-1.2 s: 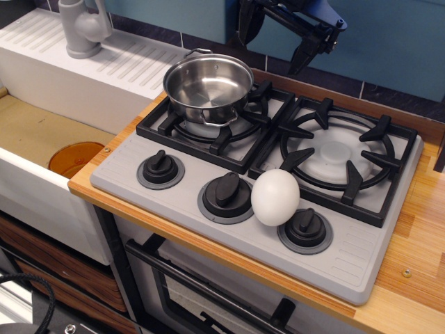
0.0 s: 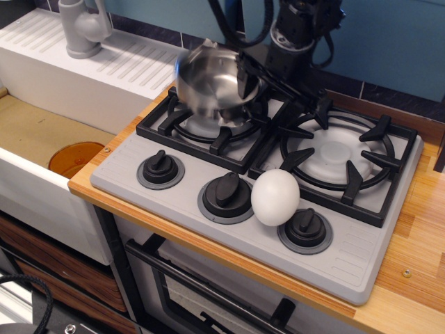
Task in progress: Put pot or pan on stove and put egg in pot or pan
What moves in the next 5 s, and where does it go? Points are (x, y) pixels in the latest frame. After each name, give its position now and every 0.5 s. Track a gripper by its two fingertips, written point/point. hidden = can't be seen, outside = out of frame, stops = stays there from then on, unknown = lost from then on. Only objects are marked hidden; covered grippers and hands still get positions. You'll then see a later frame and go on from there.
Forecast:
steel pot: (217, 83) (214, 87) (218, 91) (220, 88) (237, 66) (281, 59) (329, 70) (327, 100) (324, 122) stops
black robot gripper: (243, 97)/(286, 125) (238, 99)/(276, 124) (245, 106)/(256, 117) (249, 101)/(259, 111) (270, 79)/(280, 90) (317, 73)/(329, 86) (366, 91)/(379, 104) (361, 117)/(374, 131) (355, 112)/(375, 134) (345, 96)/(394, 135) (334, 80)/(385, 120)

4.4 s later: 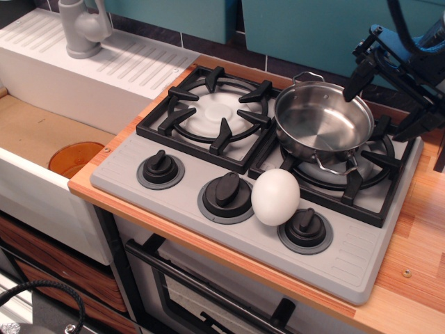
white egg: (275, 197) (275, 197) (275, 197) (275, 197) (275, 197) (275, 197) (271, 195) (272, 194) (282, 177) (310, 129) (330, 93)
black robot gripper: (347, 99)/(396, 138) (336, 83)/(387, 123) (321, 86)/(373, 126) (299, 119)/(353, 159) (279, 150)/(334, 186) (250, 171)/(304, 206) (243, 180)/(294, 213) (244, 182)/(294, 212) (254, 164)/(305, 195) (281, 114)/(335, 150) (304, 82)/(354, 111)

